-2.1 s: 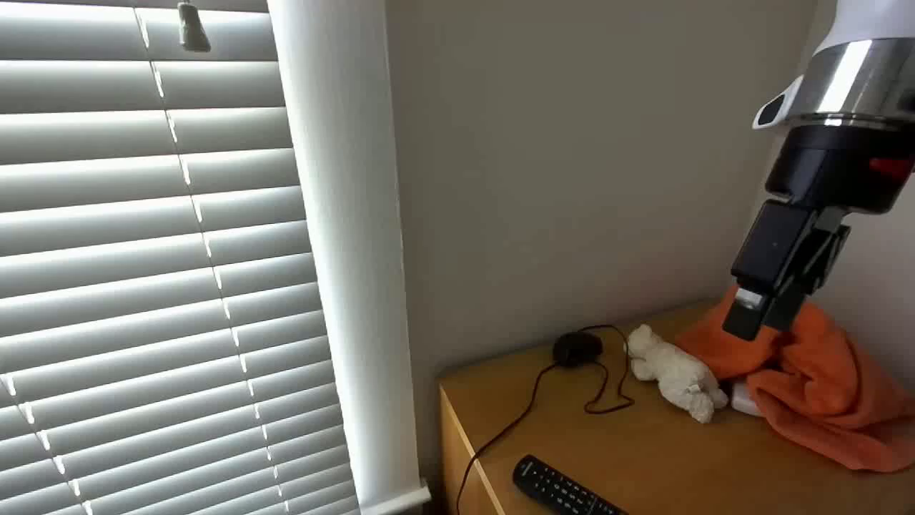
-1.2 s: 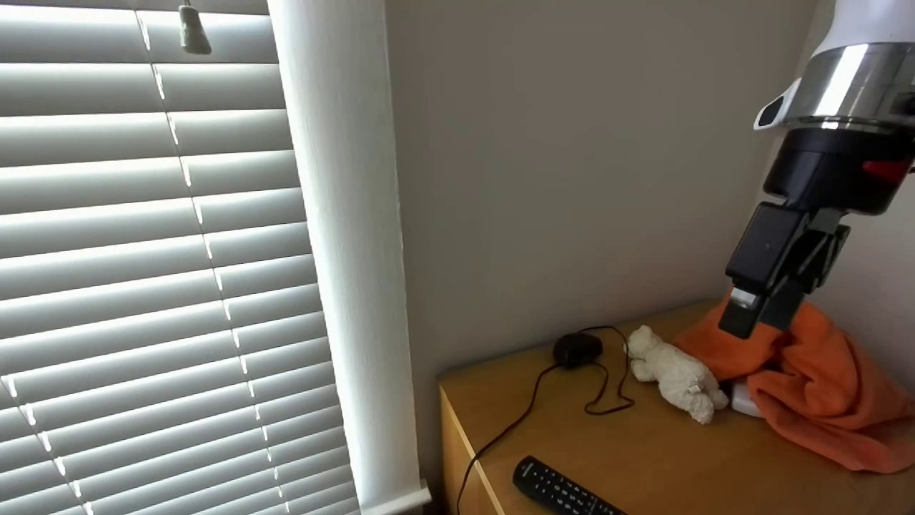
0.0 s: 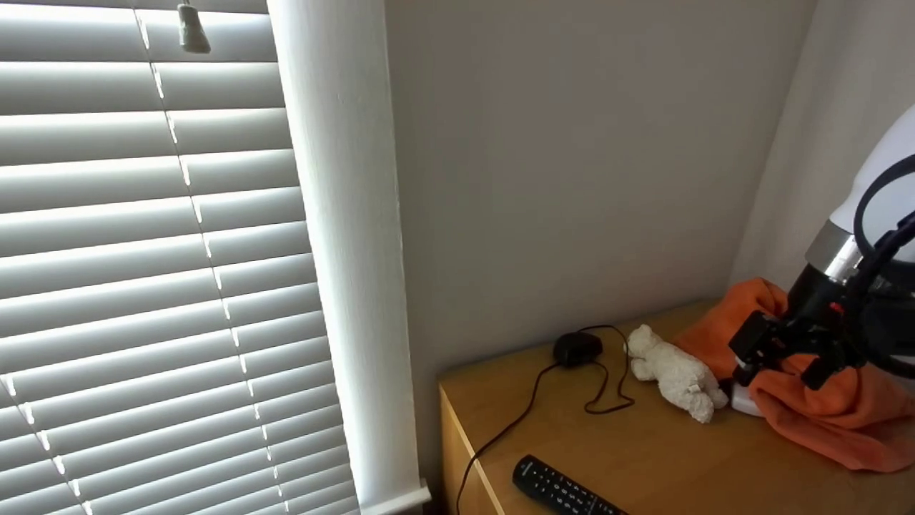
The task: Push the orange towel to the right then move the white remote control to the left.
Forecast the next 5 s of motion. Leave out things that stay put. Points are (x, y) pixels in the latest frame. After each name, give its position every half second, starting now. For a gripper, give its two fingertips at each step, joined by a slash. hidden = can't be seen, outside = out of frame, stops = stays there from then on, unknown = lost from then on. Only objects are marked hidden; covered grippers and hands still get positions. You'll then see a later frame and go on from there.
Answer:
gripper: (805, 386)/(742, 383) (806, 407)/(744, 403) (804, 405)/(742, 402) (770, 389)/(712, 382) (739, 387)/(687, 379) (750, 398)/(699, 389) (789, 404)/(735, 396) (804, 399)/(748, 391) (778, 391)/(723, 380) (783, 403)/(726, 388) (785, 411)/(726, 396)

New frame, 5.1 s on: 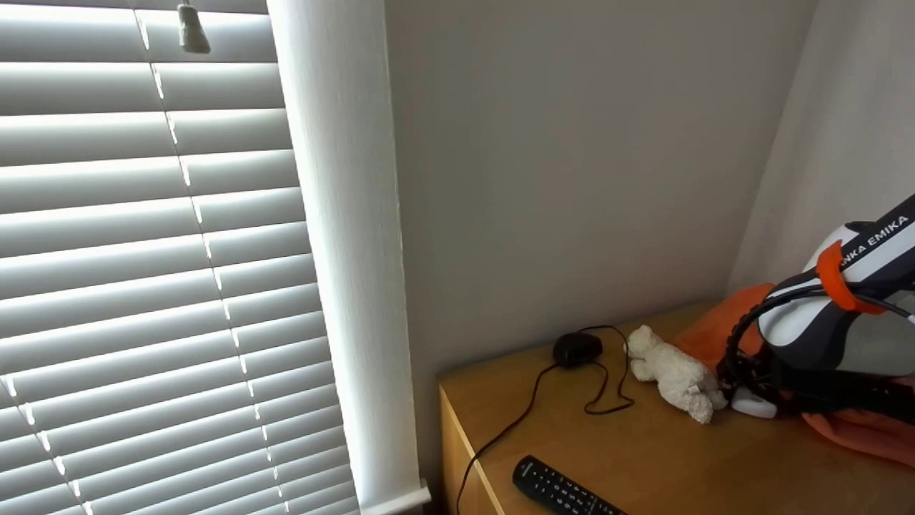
white remote control: (745, 383) (745, 383) (745, 383) (745, 383) (745, 383) (746, 383) (743, 383) (757, 394) (792, 398) (765, 385) (719, 392)
gripper: (787, 412)/(728, 398) (795, 413)/(734, 400) (802, 415)/(741, 402) (795, 412)/(735, 397) (792, 412)/(733, 397) (780, 408)/(724, 393) (764, 407)/(727, 398) (776, 417)/(735, 407) (823, 419)/(775, 409) (797, 401)/(758, 405) (748, 404)/(718, 419)

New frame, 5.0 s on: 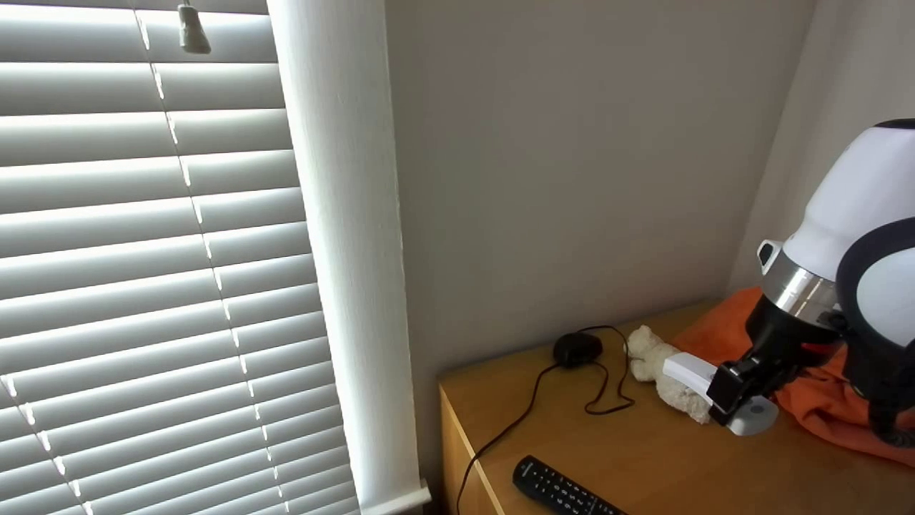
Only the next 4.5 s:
white remote control: (719, 392) (717, 392) (694, 424) (670, 460) (660, 477) (650, 494) stops
gripper: (748, 404)/(718, 419) (748, 401)/(718, 416) (714, 430)/(693, 452) (697, 466)/(687, 497) (683, 481)/outside (673, 495)/outside (669, 466)/outside (707, 440)/(688, 476) (795, 360)/(747, 377) (850, 317)/(786, 326)

